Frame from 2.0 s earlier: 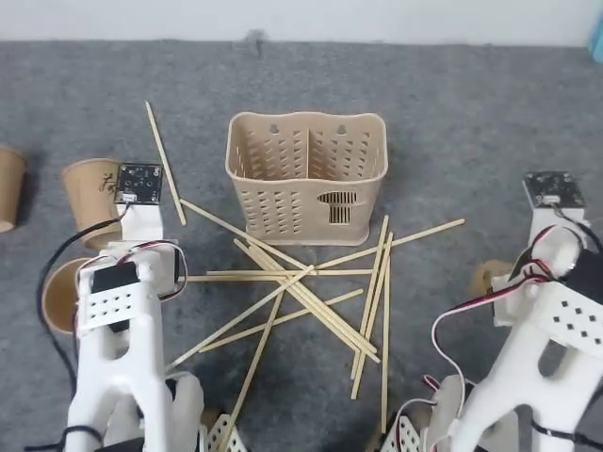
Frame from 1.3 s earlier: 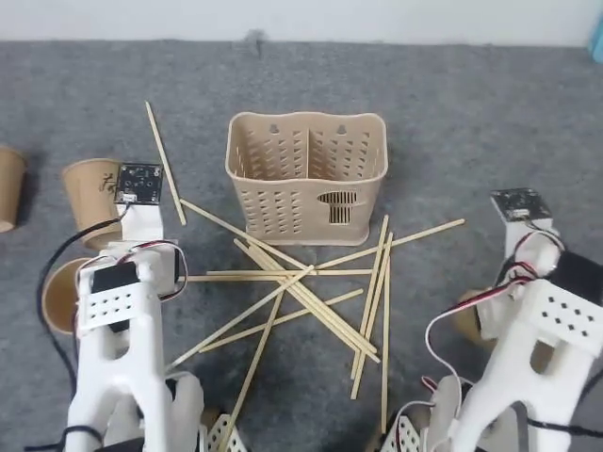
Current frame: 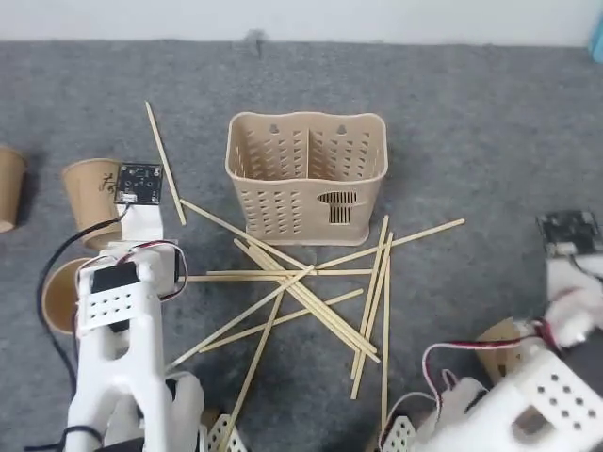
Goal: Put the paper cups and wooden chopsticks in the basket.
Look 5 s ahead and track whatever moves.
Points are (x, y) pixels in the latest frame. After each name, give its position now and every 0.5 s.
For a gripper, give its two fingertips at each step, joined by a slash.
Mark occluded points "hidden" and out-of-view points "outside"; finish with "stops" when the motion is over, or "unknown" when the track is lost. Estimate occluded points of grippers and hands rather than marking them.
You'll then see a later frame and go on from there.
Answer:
brown paper cup: (511, 356) (506, 345) (502, 335) (494, 317) (487, 315) (484, 321) (486, 322) (488, 323) (492, 323) stops
brown paper cup: (84, 297) (84, 297) (84, 297) (93, 297) stops
left gripper: (149, 286)/(160, 286) (149, 286)/(160, 286) (149, 286)/(160, 286) (106, 306)/(120, 301) (88, 311)/(103, 304) (93, 306)/(108, 299) (101, 305)/(115, 299) (108, 303)/(121, 299) (114, 305)/(126, 300) stops
right gripper: (529, 347)/(544, 356) (519, 351)/(534, 360) (509, 355)/(524, 364) (501, 338)/(516, 348) (502, 328)/(517, 337) (508, 324)/(524, 331) (513, 316)/(528, 324) (517, 308)/(532, 316) (540, 301)/(554, 311) (516, 333)/(539, 344) (509, 330)/(526, 339)

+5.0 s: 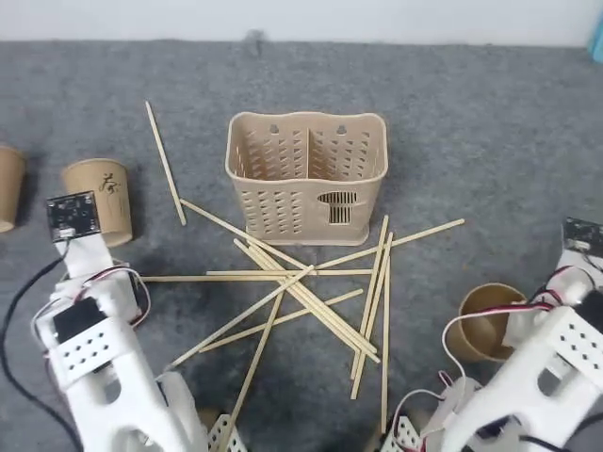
brown paper cup: (493, 323) (497, 301) (472, 189) (448, 76) (408, 84) (364, 122) (349, 146) (344, 158) stops
right gripper: (509, 330)/(526, 339) (516, 306)/(526, 311) (490, 204)/(498, 209) (463, 102)/(471, 107) (426, 106)/(434, 109) (386, 135)/(394, 137) (374, 141)/(388, 143) (410, 151)/(436, 154) (505, 219)/(541, 227) (586, 348)/(601, 363) outside

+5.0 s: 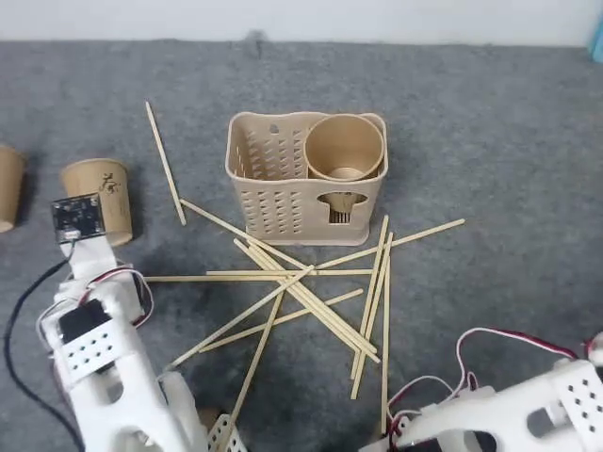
brown paper cup: hidden hidden hidden hidden hidden hidden hidden (571, 315) (552, 318) (558, 309) (561, 307)
right gripper: outside outside outside outside outside outside outside (591, 320)/(599, 326) (574, 311)/(584, 317) (572, 305)/(587, 312) (582, 302)/(598, 310)

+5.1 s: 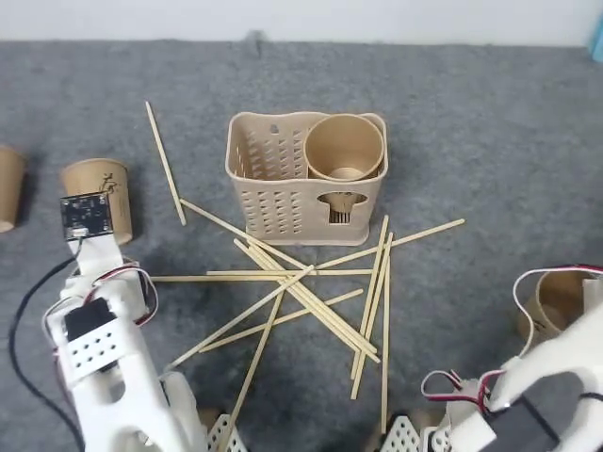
brown paper cup: (562, 307) (559, 306) (545, 264) (530, 222) (454, 83) (357, 92) (339, 119) (342, 142) (343, 151) stops
left gripper: (124, 303)/(137, 299) (124, 303)/(137, 299) (124, 303)/(137, 299) (124, 303)/(137, 299) (124, 303)/(137, 299) (124, 303)/(137, 299) (124, 303)/(137, 299) (124, 303)/(137, 299) (124, 303)/(137, 299) (111, 299)/(126, 294) (96, 289)/(120, 281)
right gripper: (584, 301)/(601, 310) (582, 301)/(593, 307) (570, 260)/(580, 266) (559, 218)/(567, 224) (472, 113)/(481, 118) (383, 114)/(392, 117) (384, 118)/(404, 121) (406, 116)/(442, 120) (438, 200)/(467, 203) (443, 291)/(459, 294) (439, 313)/(452, 315)

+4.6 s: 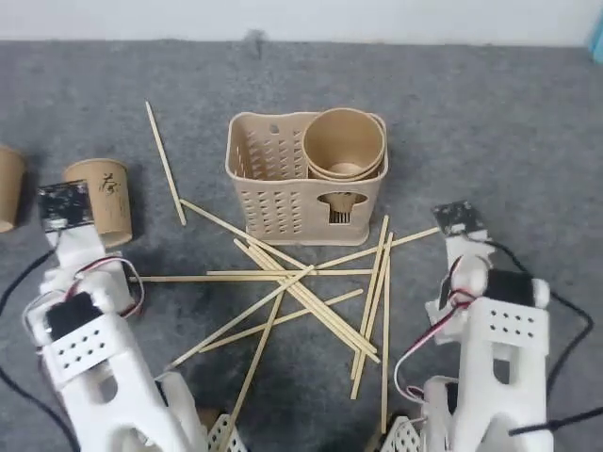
brown paper cup: (97, 297) (99, 297) (98, 295) (103, 265) (112, 223) (121, 180) (170, 104) (243, 73) (301, 84) (320, 101) (339, 118)
left gripper: (106, 298)/(121, 292) (92, 286)/(120, 277) (100, 291)/(128, 284) (117, 267)/(140, 262) (136, 226)/(155, 223) (156, 185)/(169, 185) (204, 111)/(215, 113) (273, 91)/(285, 93) (336, 104)/(345, 108) (346, 125)/(355, 129) (357, 145)/(364, 150)

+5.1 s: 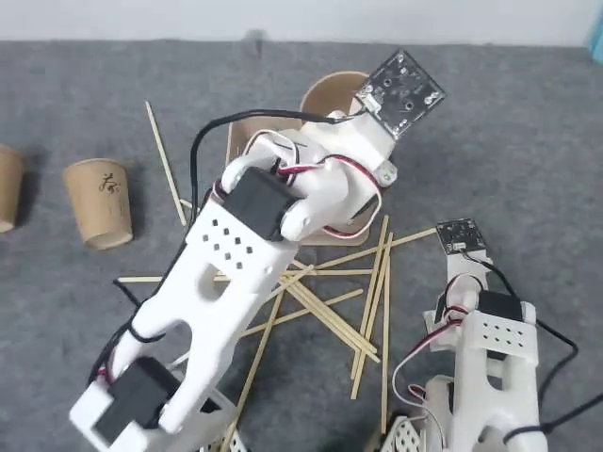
brown paper cup: (342, 121) (342, 129) (343, 137) (343, 144) stops
left gripper: (358, 148)/(366, 153) (345, 135)/(353, 139) (331, 122)/(341, 126) (297, 113)/(309, 117) (180, 121)/(194, 120) (95, 119)/(110, 116) (160, 92)/(174, 92) (290, 126)/(301, 129) (332, 155)/(340, 158) (341, 160)/(349, 163) (343, 159)/(351, 162)

